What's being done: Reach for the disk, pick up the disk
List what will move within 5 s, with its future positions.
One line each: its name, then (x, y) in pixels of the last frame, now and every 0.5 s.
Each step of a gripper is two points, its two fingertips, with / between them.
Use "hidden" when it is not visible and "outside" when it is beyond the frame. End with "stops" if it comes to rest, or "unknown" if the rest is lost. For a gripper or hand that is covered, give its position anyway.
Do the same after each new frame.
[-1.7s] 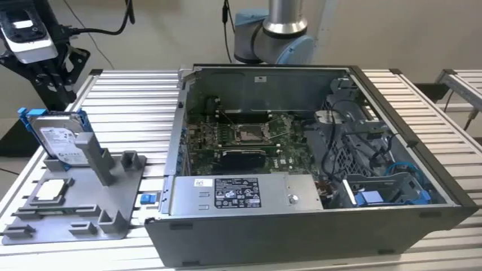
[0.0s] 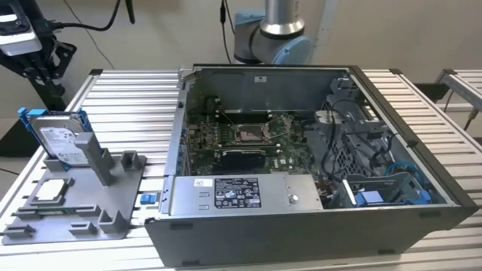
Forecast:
gripper: (61, 93)/(61, 93) (51, 92)/(51, 92) (45, 93)/(45, 93) (38, 98)/(38, 98) (35, 100)/(35, 100) stops

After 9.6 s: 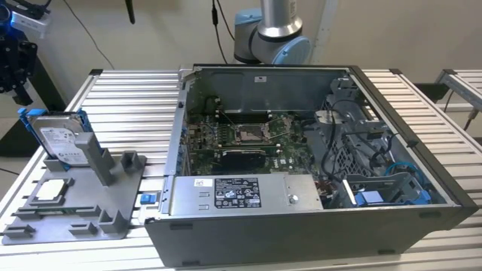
gripper: (29, 102)/(29, 102) (29, 103)/(29, 103) (30, 104)/(30, 104) (31, 105)/(31, 105) (37, 97)/(21, 109) (44, 87)/(9, 115) (44, 87)/(9, 115) (44, 87)/(10, 115) (45, 89)/(11, 117) (46, 90)/(12, 118) (47, 92)/(13, 120)

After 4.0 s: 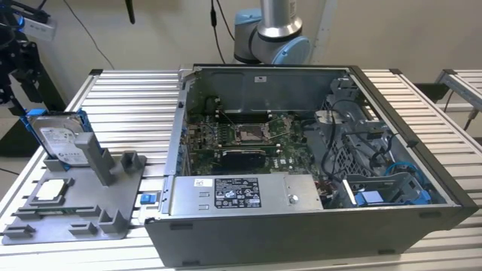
gripper: (45, 89)/(11, 117) (46, 90)/(12, 118) (47, 92)/(13, 120) (48, 94)/(15, 122) (49, 96)/(17, 124) (51, 98)/(20, 126) (51, 94)/(20, 123) (50, 91)/(18, 119) stops

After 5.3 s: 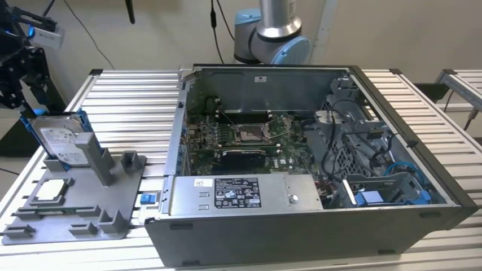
gripper: (53, 92)/(23, 120) (54, 95)/(25, 124) (56, 99)/(28, 127) (58, 102)/(31, 131) (59, 106)/(34, 135) (61, 109)/(37, 138) (62, 113)/(40, 141) (64, 115)/(43, 144) (65, 117)/(45, 146) (65, 117)/(45, 146) (58, 135)/(58, 135)

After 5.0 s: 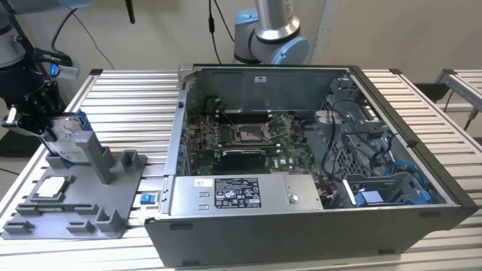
hard disk in blue caddy: (64, 138) (64, 138) (64, 138) (64, 138) (64, 137) (63, 134) (60, 129) (58, 125) (56, 120) (54, 116) (52, 112)
gripper: (58, 135)/(58, 135) (58, 135)/(58, 135) (59, 135)/(59, 135) (59, 135)/(59, 135) (59, 135)/(59, 135) (57, 132)/(57, 132) (53, 127)/(53, 127) (49, 121)/(49, 121) (45, 116)/(45, 116) (43, 112)/(43, 112) (40, 109)/(40, 109)

